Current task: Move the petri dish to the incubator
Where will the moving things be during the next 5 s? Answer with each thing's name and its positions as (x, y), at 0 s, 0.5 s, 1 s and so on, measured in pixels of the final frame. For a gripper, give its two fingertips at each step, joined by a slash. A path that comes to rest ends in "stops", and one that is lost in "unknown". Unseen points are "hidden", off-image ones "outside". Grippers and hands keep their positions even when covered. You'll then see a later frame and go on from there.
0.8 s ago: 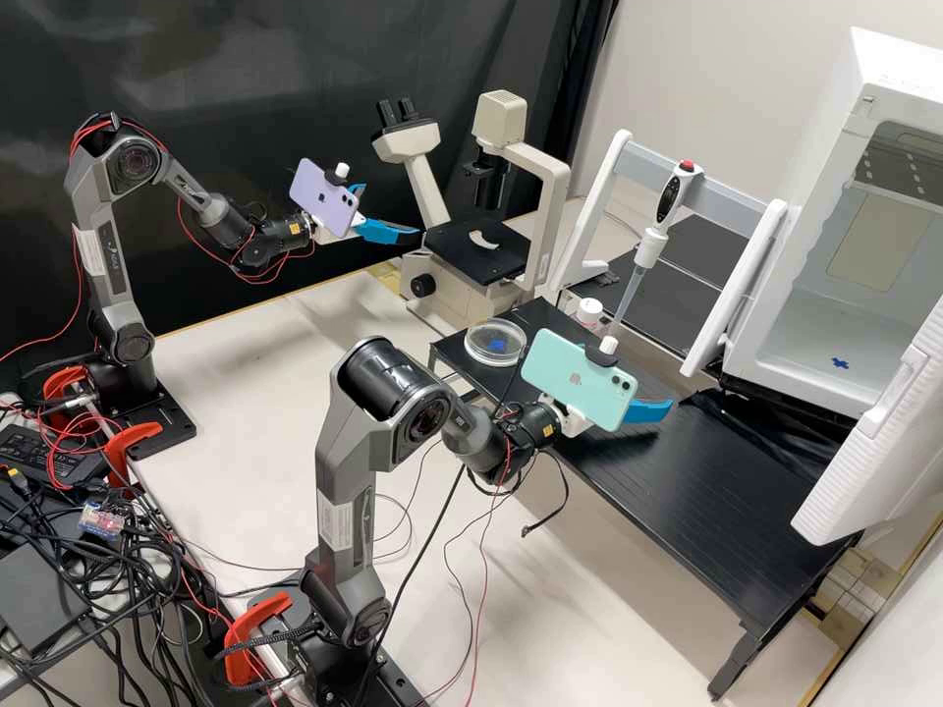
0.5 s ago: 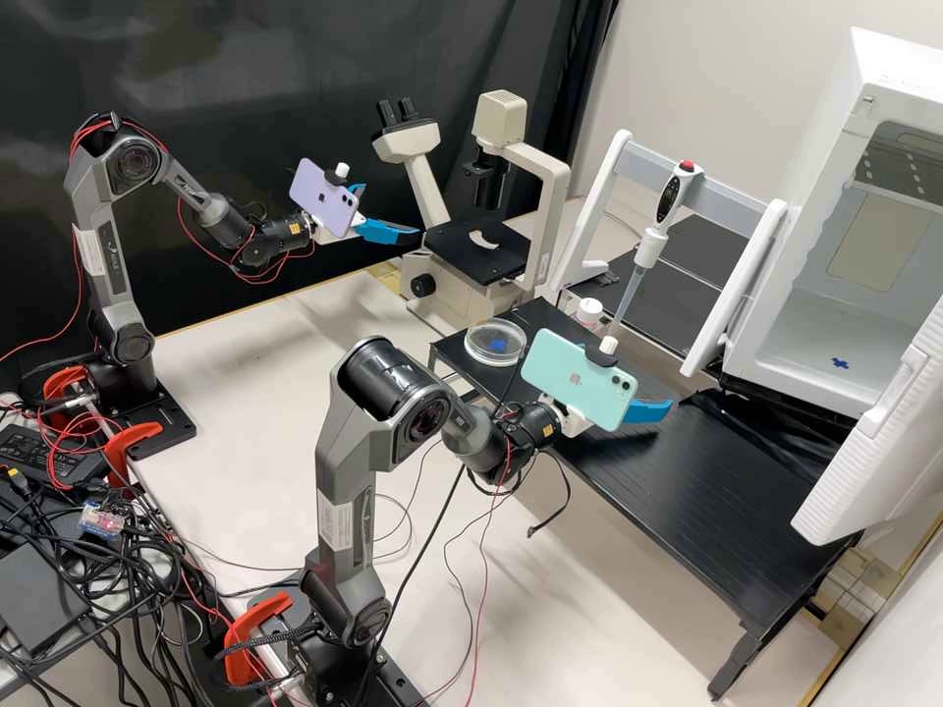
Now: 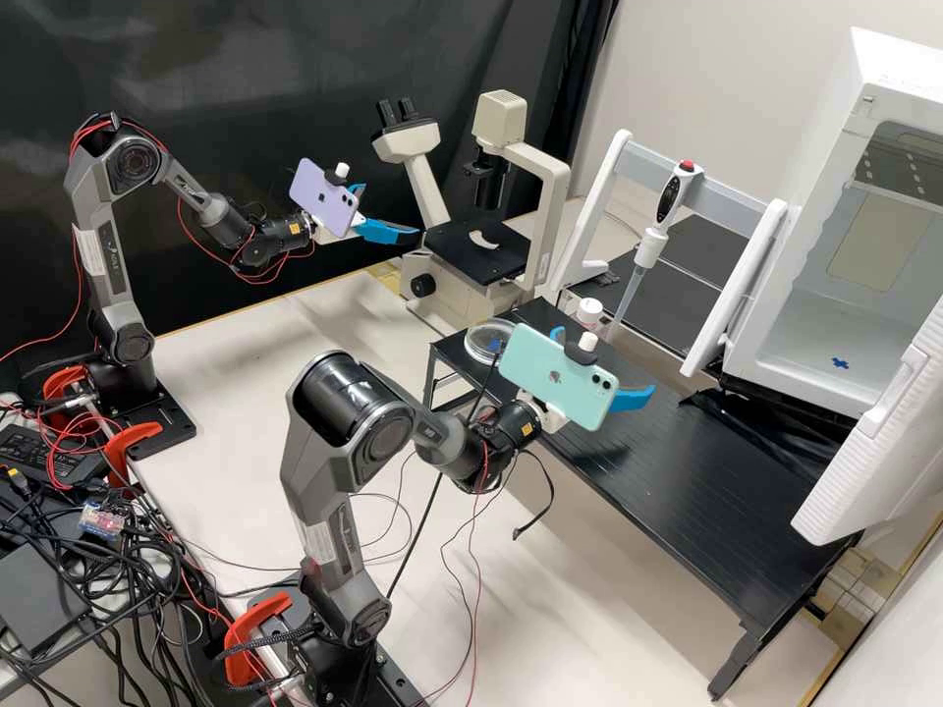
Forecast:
clear petri dish: (495, 342) hidden (495, 342) (495, 342) (495, 342) (501, 341) (507, 340) (596, 364) (734, 389) (823, 378) (850, 365)
robot's right gripper: (651, 389)/(567, 332) (567, 335)/(474, 300) (549, 359)/(460, 326) (527, 350)/(483, 334) (531, 348)/(487, 332) (535, 349)/(492, 332) (538, 350)/(494, 333) (627, 380)/(584, 354) (774, 408)/(730, 370) (864, 395)/(822, 353) (886, 383)/(845, 346)

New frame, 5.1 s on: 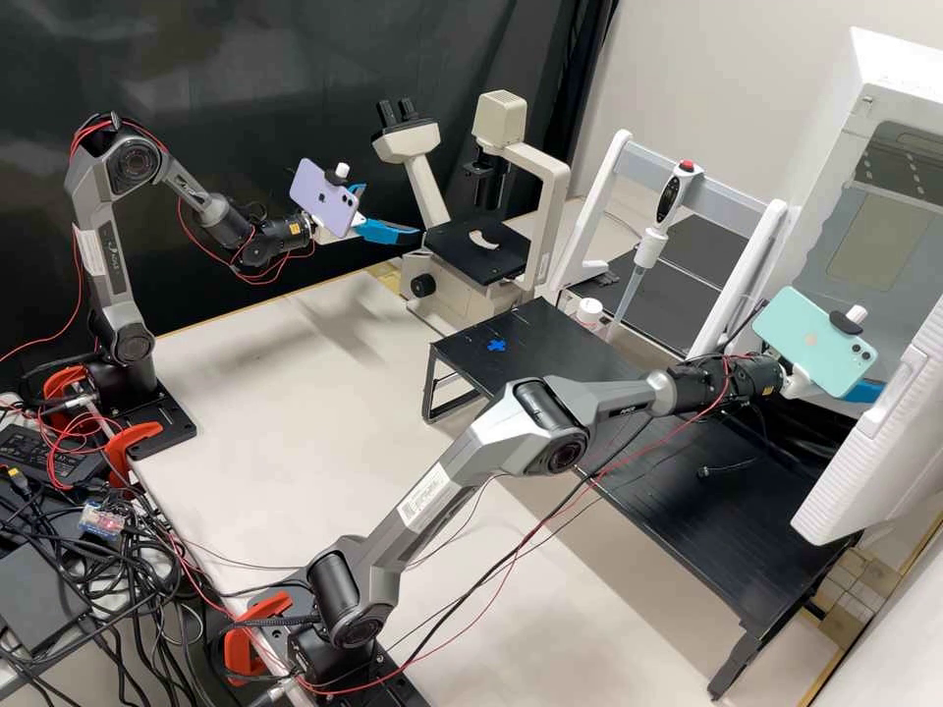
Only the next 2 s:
robot's right gripper: (889, 382)/(848, 346) (906, 397)/(822, 329) (889, 416)/(809, 347) (883, 431)/(808, 353) (812, 408)/(726, 329)

